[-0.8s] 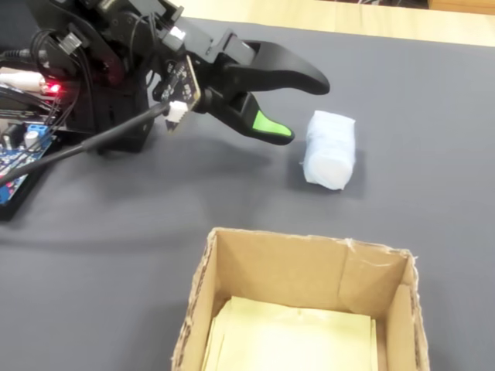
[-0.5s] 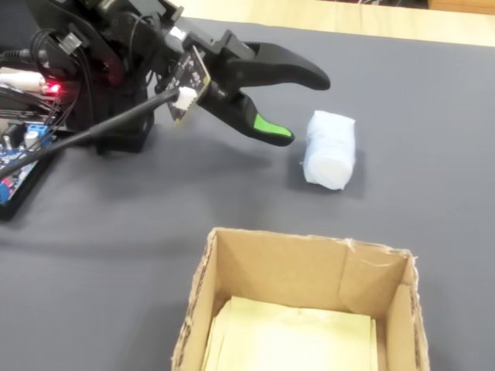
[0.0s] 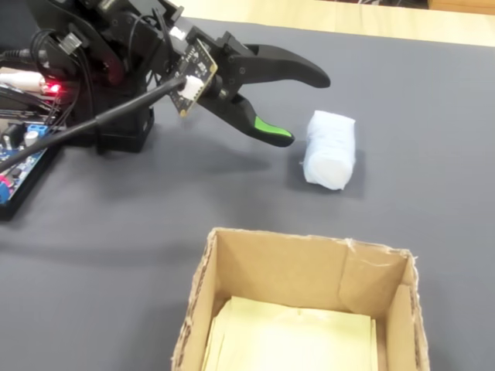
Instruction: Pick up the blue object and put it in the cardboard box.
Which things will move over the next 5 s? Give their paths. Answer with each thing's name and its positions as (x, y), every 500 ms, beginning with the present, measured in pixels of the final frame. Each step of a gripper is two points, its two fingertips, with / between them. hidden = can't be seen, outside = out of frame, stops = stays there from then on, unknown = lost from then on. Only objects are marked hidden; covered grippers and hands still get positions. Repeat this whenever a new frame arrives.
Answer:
light blue cylindrical roll: (330, 150) (330, 150) (330, 150) (330, 150) (329, 150) (323, 149) (334, 147) (353, 128) (366, 111) (299, 252) (300, 289)
gripper: (317, 96)/(289, 131) (314, 101)/(286, 134) (302, 119)/(271, 145) (313, 114)/(275, 133) (343, 124)/(301, 136) (344, 148)/(307, 155) (355, 144)/(327, 156) (380, 111)/(355, 137) (388, 111)/(366, 142) (312, 263)/(294, 269) (301, 269)/(282, 276)

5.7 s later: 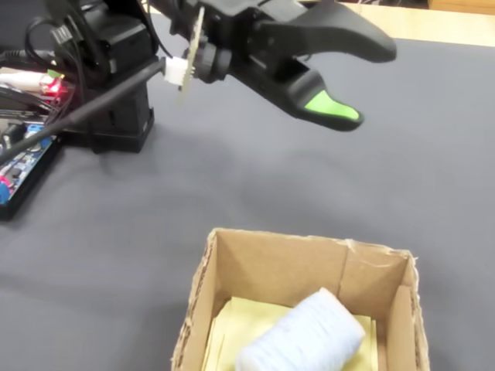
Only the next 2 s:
gripper: (395, 64)/(365, 109) (353, 73)/(326, 109) (298, 130)/(268, 153) (295, 133)/(264, 155) (295, 133)/(264, 155)

